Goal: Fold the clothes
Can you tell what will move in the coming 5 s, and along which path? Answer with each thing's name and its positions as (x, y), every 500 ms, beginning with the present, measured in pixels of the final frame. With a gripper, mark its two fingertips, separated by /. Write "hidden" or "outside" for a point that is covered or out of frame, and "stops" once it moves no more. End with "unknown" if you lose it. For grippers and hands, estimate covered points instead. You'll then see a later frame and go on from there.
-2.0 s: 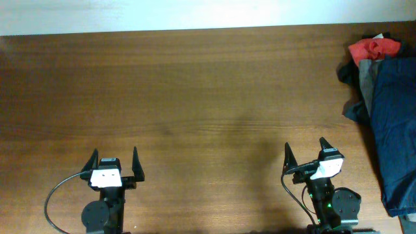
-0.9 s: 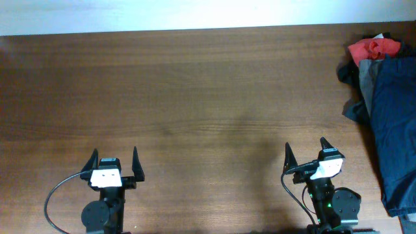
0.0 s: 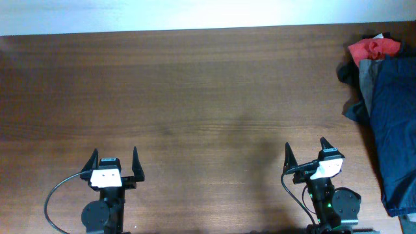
robot's right gripper: (288, 143)/(321, 139) (288, 143)/(321, 139) (285, 144)/(317, 138) (272, 151)/(302, 136) (289, 134)/(325, 121) (313, 78)/(353, 73) (343, 60)/(382, 59) (387, 55)/outside (369, 64)/(403, 70) (371, 69)/(398, 75) (381, 74)/(399, 79)

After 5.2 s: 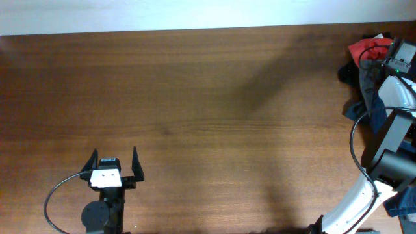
navy blue shorts: (400, 133) (401, 133) (390, 123) (347, 112) (279, 116) (225, 121) (206, 130) (203, 130) (203, 130) (203, 130) (206, 128)
robot's right gripper: (383, 75)/(393, 78) (387, 76)/(388, 76) (371, 63)/(372, 64) (299, 56)/(300, 56) (214, 74)/(214, 74) (149, 115)/(150, 115) (134, 127)/(146, 123) (210, 89)/(235, 90) (275, 112)/(299, 119) (262, 133)/(284, 141) (255, 138)/(273, 142)

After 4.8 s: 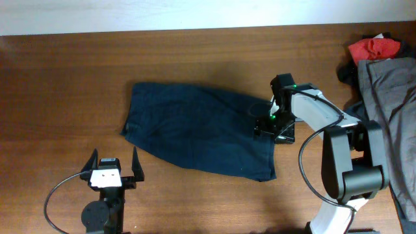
navy blue shorts: (203, 130) (211, 125) (218, 120) (220, 118) stops
robot's left gripper: (97, 150)/(133, 147) (97, 150)/(133, 147) (97, 150)/(133, 147) (97, 150)/(133, 147) (97, 150)/(133, 147) (95, 151)/(131, 147) (95, 143)/(133, 143) (87, 119)/(129, 122) (116, 98)/(147, 101) (129, 103)/(155, 100) (137, 119)/(165, 113)
robot's right gripper: (254, 137)/(275, 142) (262, 139)/(271, 141) (282, 118)/(282, 118) (272, 108)/(297, 118) (279, 106)/(306, 115) (280, 110)/(308, 118) (284, 112)/(312, 121) (284, 113)/(312, 121) stops

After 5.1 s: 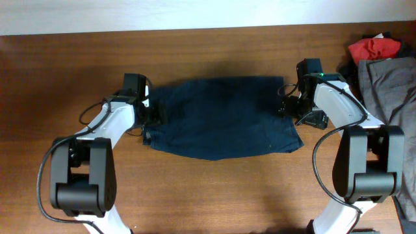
navy blue shorts: (220, 118) (220, 118) (220, 118) (220, 118) (221, 118) (224, 118) (233, 119) (237, 119) (226, 118) (213, 119) (202, 121)
robot's left gripper: (137, 123)/(164, 117) (142, 118)/(165, 113) (149, 117)/(163, 113) (152, 116)/(162, 114) (152, 116)/(162, 113) (152, 115)/(163, 113) (152, 118)/(167, 114) (147, 114)/(167, 109) (145, 114)/(167, 108) (140, 115)/(163, 110) (111, 115)/(134, 105)
robot's right gripper: (285, 117)/(313, 125) (290, 118)/(318, 127) (279, 113)/(306, 119) (277, 113)/(298, 116) (281, 115)/(282, 115) (287, 117)/(288, 117) (300, 110)/(300, 110) (300, 110)/(300, 110) (277, 97)/(277, 97) (233, 98)/(233, 98) (196, 102)/(196, 102)

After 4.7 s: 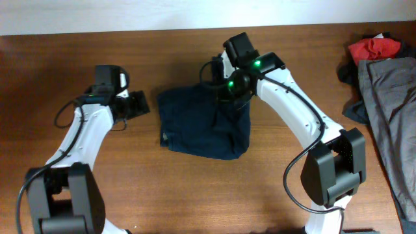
navy blue shorts: (207, 120) (200, 122) (194, 122) (186, 123) (184, 124) (184, 124) (184, 124) (185, 124) (183, 125) (177, 124) (166, 129)
robot's left gripper: (125, 113)/(148, 106) (111, 115)/(134, 105) (111, 115)/(134, 105) (111, 115)/(134, 105) (111, 115)/(134, 105) (140, 106)/(161, 100) (152, 114)/(172, 110) (162, 123)/(176, 120) (167, 122)/(167, 122) (155, 121)/(155, 121) (139, 126)/(139, 126)
robot's right gripper: (219, 97)/(219, 97) (190, 106)/(190, 106) (177, 110)/(178, 110) (161, 121)/(166, 120) (163, 112)/(189, 108) (227, 89)/(252, 90) (229, 95)/(253, 96) stops

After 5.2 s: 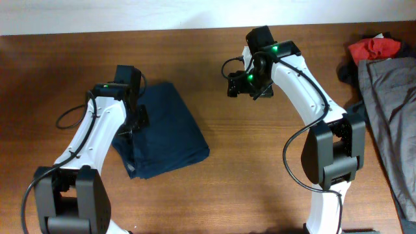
navy blue shorts: (161, 132) (158, 133) (157, 133) (157, 133) (175, 124) (196, 115) (224, 104) (232, 104) (232, 104) (231, 106) (229, 108)
robot's left gripper: (133, 129)/(133, 129) (115, 133)/(139, 127) (97, 133)/(127, 119) (86, 138)/(115, 120) (89, 138)/(117, 120) (90, 136)/(118, 118) (119, 113)/(147, 101) (168, 96)/(197, 94) (168, 94)/(197, 93) stops
robot's right gripper: (229, 94)/(252, 94) (220, 89)/(236, 90) (175, 113)/(175, 113) (177, 126)/(177, 126) (180, 128)/(180, 128) (219, 105)/(219, 106) (257, 99)/(257, 99) (263, 104)/(265, 105) (238, 111)/(244, 112) (216, 137)/(216, 138) (241, 87)/(261, 91)

